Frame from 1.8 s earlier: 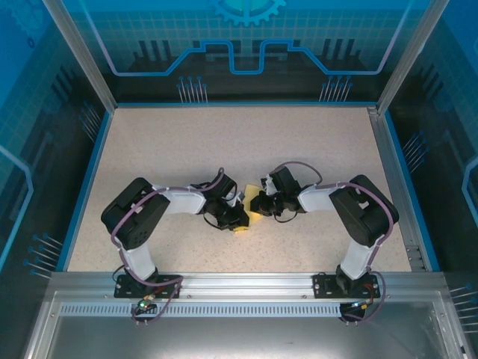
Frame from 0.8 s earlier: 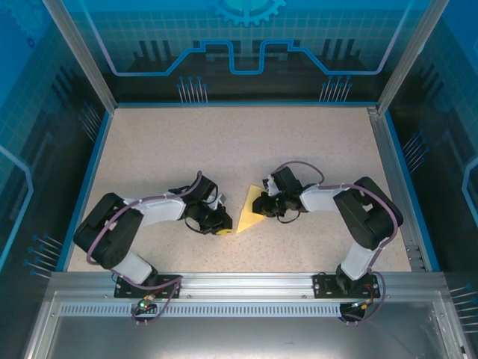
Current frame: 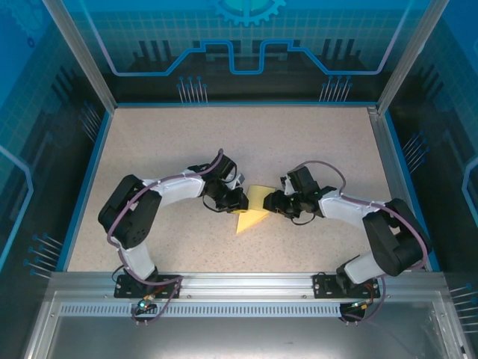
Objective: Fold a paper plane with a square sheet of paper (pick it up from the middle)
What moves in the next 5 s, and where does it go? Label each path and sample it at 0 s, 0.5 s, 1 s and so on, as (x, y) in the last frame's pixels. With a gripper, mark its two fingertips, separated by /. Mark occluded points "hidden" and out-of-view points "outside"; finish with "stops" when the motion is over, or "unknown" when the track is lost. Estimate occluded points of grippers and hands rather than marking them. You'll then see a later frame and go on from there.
robot's left gripper: (244, 211)/(247, 210) (241, 212)/(247, 211) (239, 222)/(251, 225) (239, 222)/(252, 227) (235, 218)/(246, 223) (238, 220)/(243, 222) (242, 222)/(244, 223) (242, 222)/(244, 222) (246, 222)/(248, 222) (245, 222)/(249, 223) (244, 226)/(247, 226)
robot's right gripper: (264, 207)/(274, 210) (257, 206)/(262, 208) (255, 203)/(259, 205) (255, 203)/(260, 205) (258, 201)/(262, 203) (259, 201)/(263, 203) (264, 199)/(269, 201) (266, 201)/(270, 203) (249, 207)/(251, 207) stops

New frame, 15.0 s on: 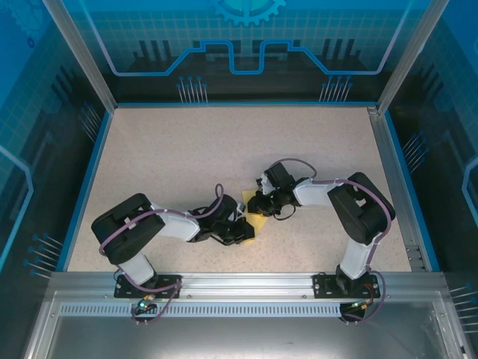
robot's left gripper: (253, 238)/(255, 237) (246, 230)/(249, 229) (253, 223)/(255, 222) (252, 227)/(253, 227) (252, 228)/(252, 228) (252, 228)/(252, 228) (252, 228)/(252, 228) (251, 228)/(252, 228) (251, 228)/(252, 228) (246, 229)/(247, 229) (245, 229)/(245, 229)
robot's right gripper: (248, 212)/(252, 213) (248, 212)/(252, 213) (248, 212)/(251, 213) (248, 212)/(251, 213) (253, 200)/(257, 201) (253, 201)/(255, 201) (250, 206)/(252, 207) (254, 191)/(256, 191) (255, 187)/(258, 188) (264, 183)/(267, 184) (248, 212)/(248, 212)

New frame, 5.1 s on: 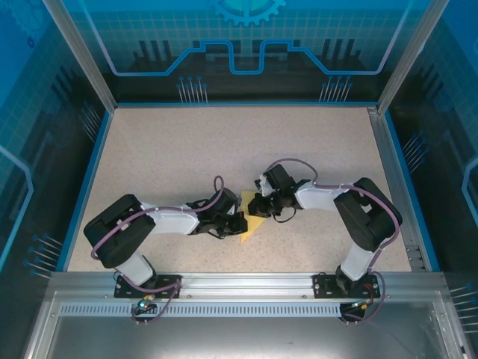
robot's right gripper: (249, 213)/(249, 214) (252, 210)/(253, 210) (261, 198)/(262, 198) (260, 190)/(262, 190) (252, 202)/(253, 203) (258, 191)/(260, 191) (256, 183)/(258, 184) (248, 206)/(248, 207) stops

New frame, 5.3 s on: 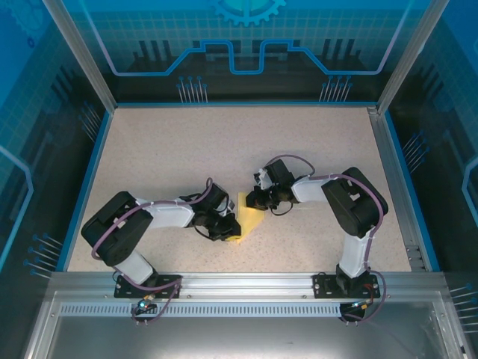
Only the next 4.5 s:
robot's left gripper: (238, 237)/(240, 237) (232, 235)/(235, 234) (229, 221)/(237, 219) (233, 217)/(241, 216) stops
robot's right gripper: (246, 206)/(247, 206) (245, 205)/(247, 206) (256, 200)/(263, 201) (265, 216)/(273, 218) (265, 215)/(274, 217) (265, 208)/(274, 212) (263, 208)/(273, 211) (266, 212)/(276, 216) (261, 215)/(270, 218) (259, 213)/(267, 216)

